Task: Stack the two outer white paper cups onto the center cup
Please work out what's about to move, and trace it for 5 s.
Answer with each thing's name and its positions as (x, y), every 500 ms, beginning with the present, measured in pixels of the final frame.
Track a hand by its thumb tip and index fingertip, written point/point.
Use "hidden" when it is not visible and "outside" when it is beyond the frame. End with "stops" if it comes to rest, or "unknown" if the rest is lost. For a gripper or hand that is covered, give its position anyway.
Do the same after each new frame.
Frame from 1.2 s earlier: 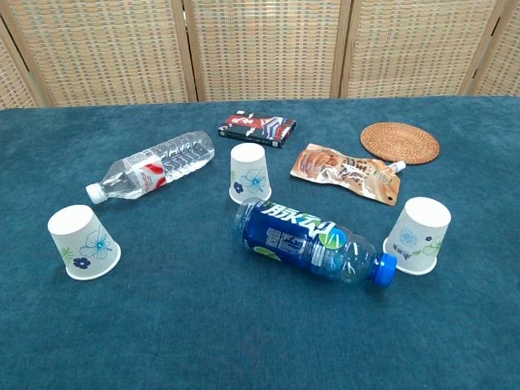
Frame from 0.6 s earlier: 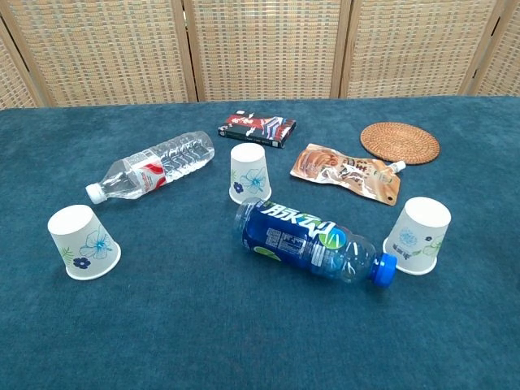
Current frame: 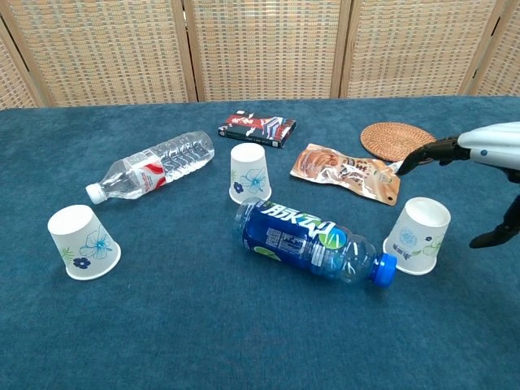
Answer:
white paper cup with light blue and green print: (418, 236) (418, 236) (414, 222) (357, 132) (277, 116) (249, 123) (250, 143) (249, 169) stops
left robot hand: outside outside outside outside outside outside outside outside outside (37, 164)/(39, 89) (56, 248)/(101, 187)
right robot hand: (471, 245)/(398, 174) (440, 249)/(391, 202) (422, 227)/(401, 198) (363, 134)/(346, 105) (277, 116)/(262, 88) (244, 123)/(229, 95) (252, 128)/(227, 86) (293, 122)/(245, 50) (420, 115)/(373, 35) (518, 138)/(506, 61) outside

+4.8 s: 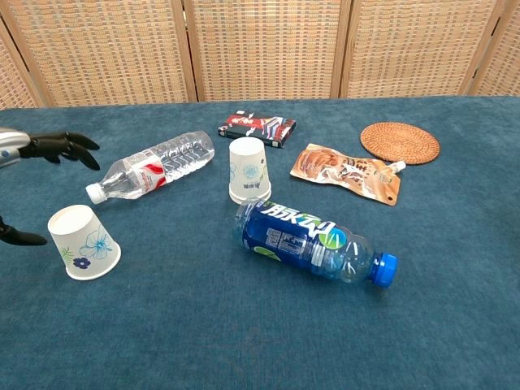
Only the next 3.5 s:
white paper cup with blue flowers: (84, 242) (84, 242) (76, 228) (121, 150) (206, 104) (240, 118) (246, 142) (249, 164)
left robot hand: (45, 241)/(98, 168) (72, 259)/(104, 214) (68, 238)/(85, 202) (115, 155)/(130, 120) (202, 108)/(215, 75) (240, 121)/(253, 93) (240, 123)/(263, 77) (230, 113)/(269, 39)

